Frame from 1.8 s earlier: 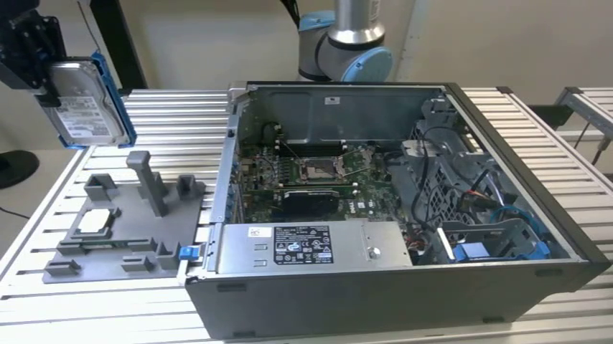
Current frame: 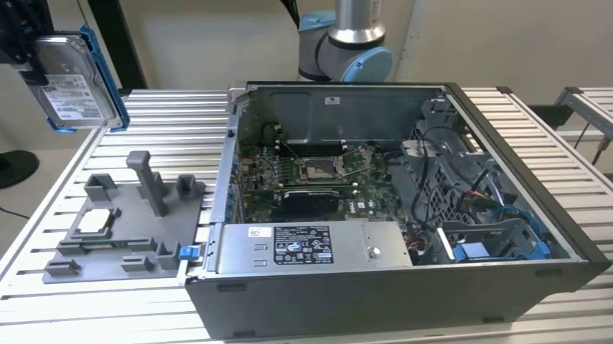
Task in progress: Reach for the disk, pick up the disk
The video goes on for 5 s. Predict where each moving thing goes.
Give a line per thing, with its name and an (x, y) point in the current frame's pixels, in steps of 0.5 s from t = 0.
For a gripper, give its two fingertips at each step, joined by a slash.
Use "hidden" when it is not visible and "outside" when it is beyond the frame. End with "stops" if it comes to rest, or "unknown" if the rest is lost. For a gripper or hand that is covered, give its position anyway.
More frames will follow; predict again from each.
hard disk in blue caddy: (76, 82) (72, 76) (69, 69) (65, 62) (62, 56) (58, 50) (55, 44) (52, 40) (56, 39) (62, 39) (79, 39)
black robot gripper: (37, 83)/(44, 78) (34, 77)/(41, 72) (30, 70)/(37, 66) (26, 63)/(34, 59) (22, 57)/(29, 53) (18, 50)/(25, 47) (13, 44)/(21, 40) (11, 39)/(19, 36) (14, 38)/(22, 35) (21, 38)/(29, 35) (40, 38)/(48, 35)

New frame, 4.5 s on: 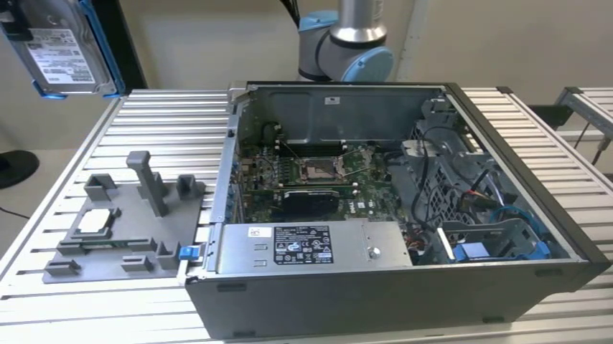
hard disk in blue caddy: (62, 39) (79, 39) (96, 39) (113, 39) (130, 39) (146, 39) (164, 39) (184, 39) (201, 39) (217, 39) (233, 39)
black robot gripper: (21, 38)/(29, 35) (40, 38)/(48, 35) (60, 38)/(67, 35) (79, 38)/(86, 35) (99, 38)/(104, 35) (116, 38)/(122, 35) (135, 38)/(139, 35) (155, 38)/(159, 35) (173, 38)/(177, 35) (191, 38)/(194, 35) (208, 38)/(211, 35)

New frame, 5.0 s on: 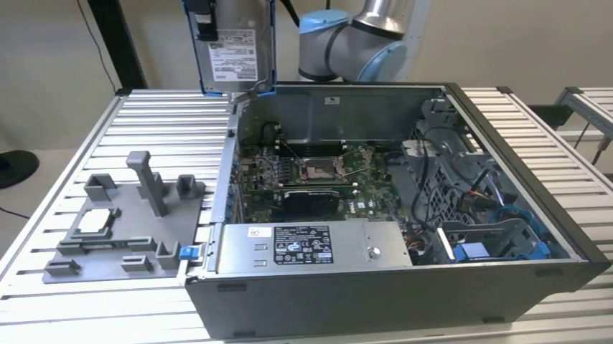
hard disk in blue caddy: (233, 39) (249, 39) (266, 39) (283, 39) (299, 39) (315, 39) (331, 39) (346, 39) (361, 39) (376, 39) (391, 39)
black robot gripper: (208, 38)/(211, 35) (225, 38)/(227, 35) (242, 38)/(244, 35) (260, 38)/(261, 35) (276, 38)/(277, 35) (293, 38)/(293, 35) (309, 38)/(309, 35) (325, 38)/(325, 35) (341, 38)/(340, 35) (357, 38)/(355, 35) (372, 38)/(370, 35)

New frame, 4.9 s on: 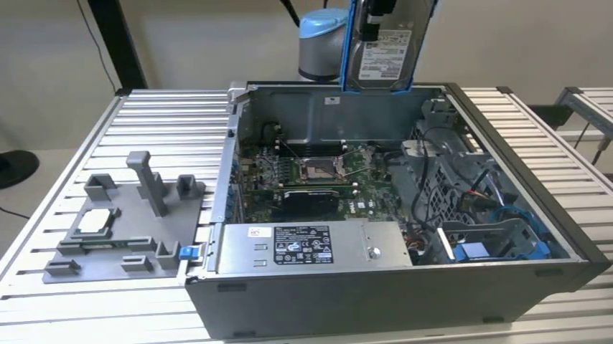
hard disk in blue caddy: (388, 39) (402, 39) (417, 39) (429, 39) (437, 39) (439, 41) (443, 44) (450, 50) (456, 56) (462, 62) (470, 69)
black robot gripper: (369, 38)/(367, 35) (384, 38)/(382, 35) (399, 38)/(397, 35) (412, 38)/(409, 35) (420, 38)/(418, 35) (422, 41)/(419, 37) (426, 44)/(423, 41) (432, 50)/(428, 46) (437, 56)/(433, 52) (443, 63)/(439, 58) (449, 70)/(446, 65)

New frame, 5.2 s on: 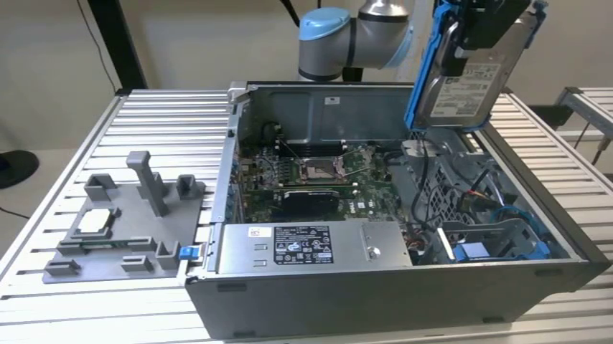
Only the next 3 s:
hard disk in blue caddy: (473, 72) (482, 79) (490, 86) (500, 95) (510, 106) (520, 117) (532, 129)
black robot gripper: (452, 74)/(448, 68) (459, 82)/(455, 76) (466, 90)/(462, 83) (475, 98)/(470, 92) (485, 110)/(479, 102) (495, 122)/(489, 114) (507, 137)/(501, 128)

